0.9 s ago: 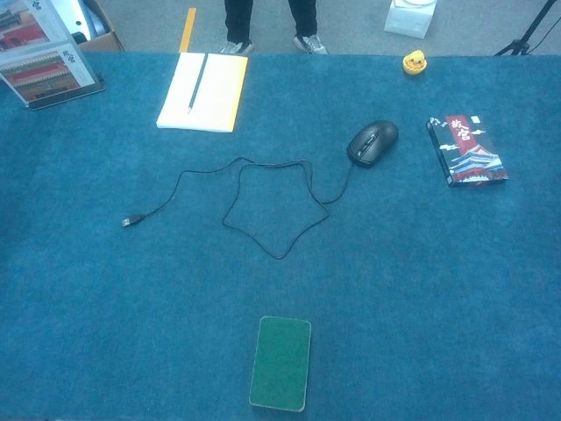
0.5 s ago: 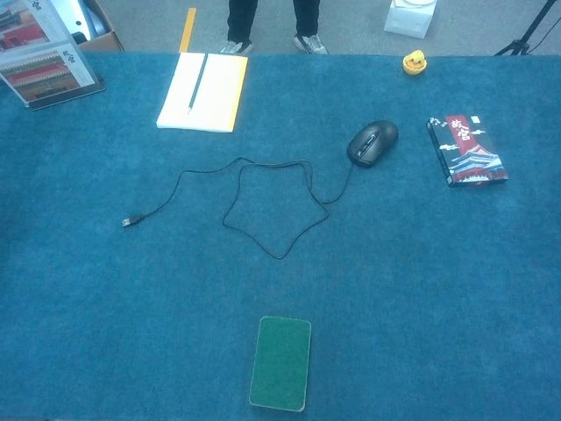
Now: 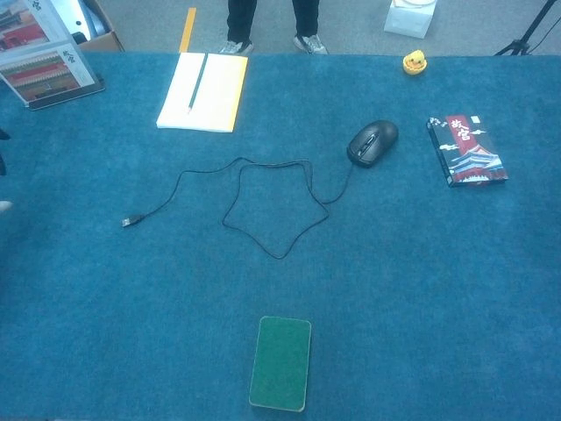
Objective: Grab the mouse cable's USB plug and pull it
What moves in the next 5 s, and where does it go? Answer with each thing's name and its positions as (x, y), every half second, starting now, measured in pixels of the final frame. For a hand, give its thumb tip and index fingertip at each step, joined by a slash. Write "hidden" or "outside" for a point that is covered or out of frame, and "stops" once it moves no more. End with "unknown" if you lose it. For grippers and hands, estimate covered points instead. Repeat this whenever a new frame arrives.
left robot hand: (10, 204)/(4, 174) (49, 207)/(48, 176) (81, 215)/(84, 183) (103, 214)/(109, 193) (123, 215)/(124, 201) (131, 212)/(126, 204) (128, 215)/(123, 206) (128, 219)/(122, 207) (131, 221)/(126, 207) stops

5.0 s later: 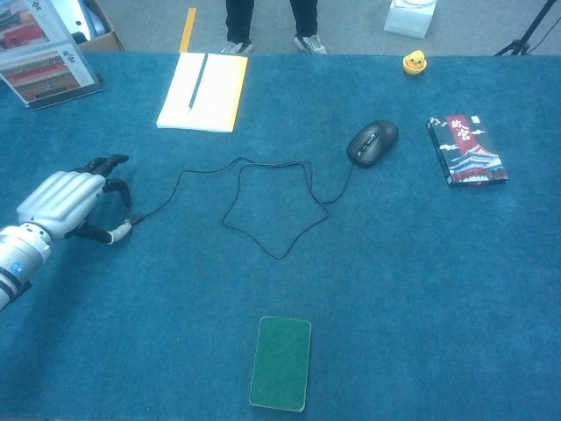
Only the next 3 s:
mouse cable's USB plug: (134, 220) (135, 219) (133, 220) (129, 216) (116, 191) (120, 159) (118, 133)
left robot hand: (130, 225)/(129, 205) (131, 227)/(130, 209) (128, 226)/(127, 217) (124, 221)/(122, 211) (110, 196)/(108, 185) (114, 166)/(109, 153) (110, 140)/(104, 126)

